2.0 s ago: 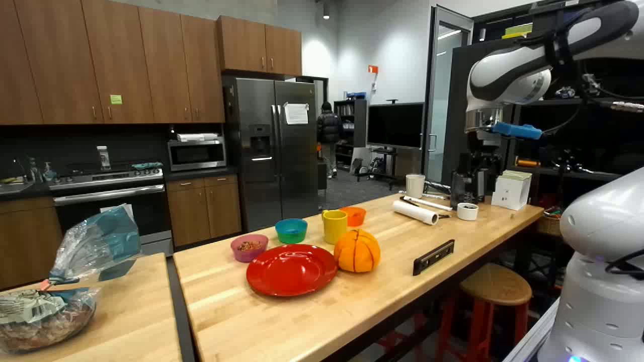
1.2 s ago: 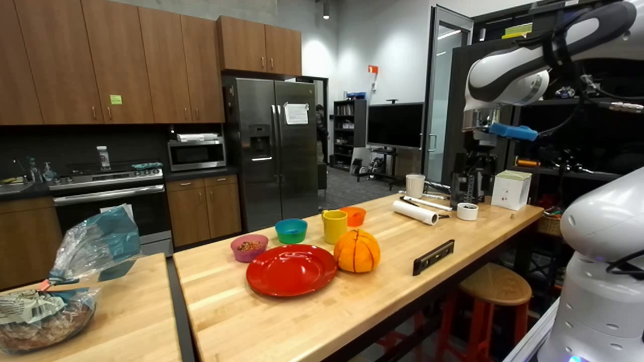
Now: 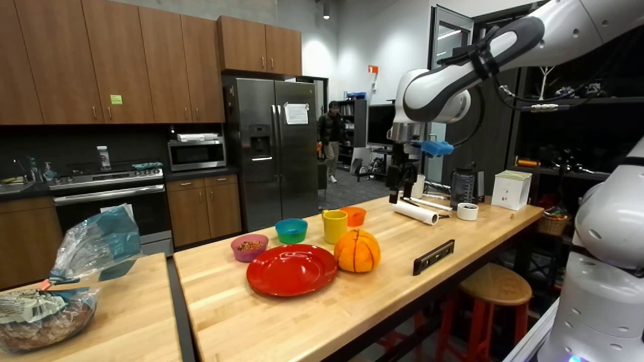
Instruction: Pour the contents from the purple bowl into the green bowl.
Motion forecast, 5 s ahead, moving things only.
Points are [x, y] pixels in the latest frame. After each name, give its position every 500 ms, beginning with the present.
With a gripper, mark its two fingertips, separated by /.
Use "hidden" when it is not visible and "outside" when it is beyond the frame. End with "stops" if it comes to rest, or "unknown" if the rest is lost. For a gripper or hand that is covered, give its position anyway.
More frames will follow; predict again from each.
gripper: [406, 199]/[394, 204] [374, 200]/[365, 208] [359, 201]/[352, 209] [359, 201]/[352, 209] [357, 201]/[350, 209] [331, 196]/[323, 204] [299, 204]/[291, 213] [271, 216]/[262, 226] [259, 230]/[250, 241] [247, 238]/[237, 251] [251, 241]/[242, 255]

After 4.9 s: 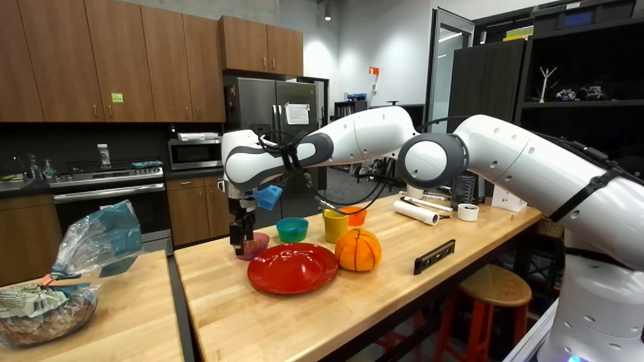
purple plastic bowl: [250, 247] [250, 247] [253, 246] [257, 236] [261, 225] [264, 221] [268, 216] [270, 215] [270, 213] stops
small multicoloured pieces: [249, 245] [249, 245] [252, 246] [256, 237] [260, 228] [263, 223] [267, 219] [269, 218] [269, 216] stops
gripper: [250, 240]/[241, 254] [253, 250]/[248, 258] [250, 251]/[250, 252] [251, 238]/[250, 239] [257, 222]/[257, 222] [260, 215]/[260, 215] [261, 211]/[261, 211] [265, 207]/[265, 207] [263, 205]/[262, 205] [265, 202]/[265, 202] [266, 197]/[266, 196]

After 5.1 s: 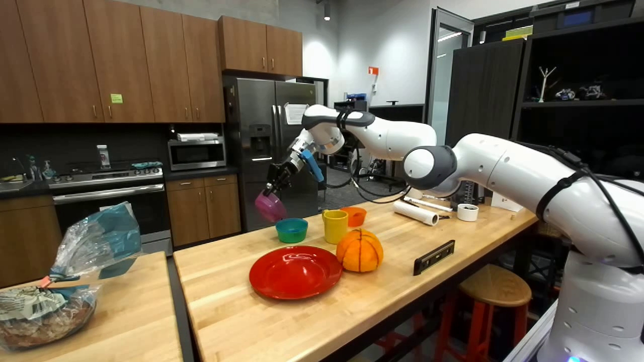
gripper: [266, 196]/[265, 195] [267, 195]/[267, 195] [270, 196]/[270, 195] [273, 192]/[273, 191] [275, 190]/[274, 189] stops

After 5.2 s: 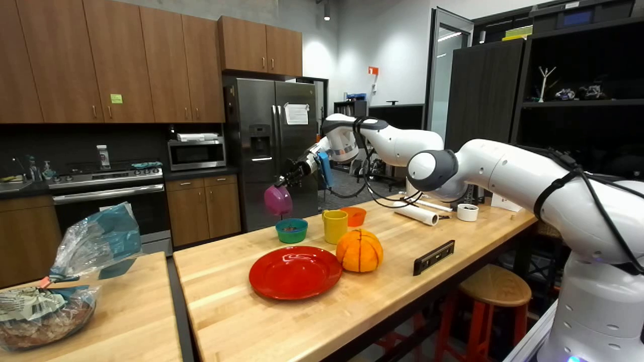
small multicoloured pieces: [282, 213] [282, 213] [283, 214] [283, 215] [284, 215] [285, 218] [287, 221] [289, 225] stops

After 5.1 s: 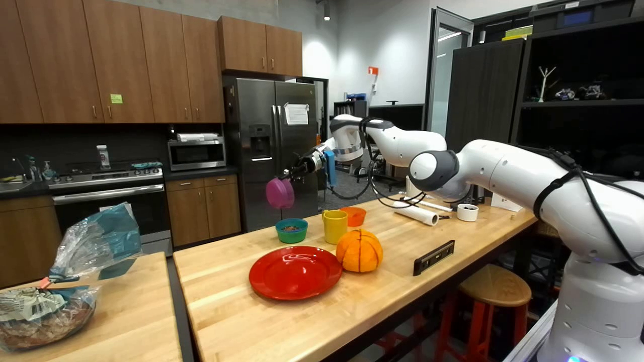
gripper: [280, 180]/[280, 179] [281, 179]/[280, 178] [282, 179]/[282, 178] [283, 179]/[283, 178] [284, 176]/[284, 176] [287, 175]/[287, 175] [289, 177]/[289, 176] [290, 179]/[290, 178] [290, 179]/[290, 178] [290, 177]/[290, 176] [290, 173]/[290, 172]

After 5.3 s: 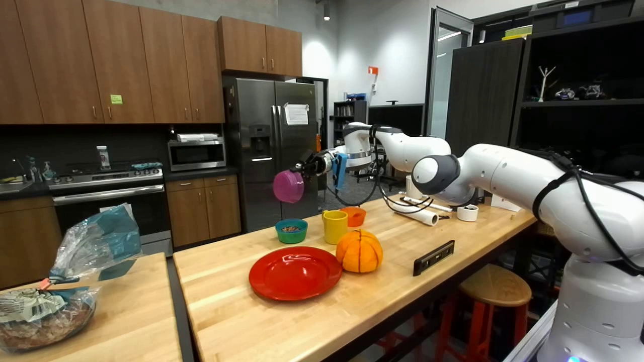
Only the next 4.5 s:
purple plastic bowl: [288, 186] [290, 186] [292, 187] [293, 188] [293, 188] [294, 188] [293, 190] [284, 191] [272, 195] [259, 201]
gripper: [291, 172]/[291, 171] [294, 172]/[294, 171] [296, 173]/[296, 172] [296, 174]/[296, 173] [289, 176]/[289, 175] [294, 174]/[294, 174] [297, 178]/[297, 177] [286, 178]/[286, 178] [271, 184]/[271, 184] [255, 195]/[255, 195]

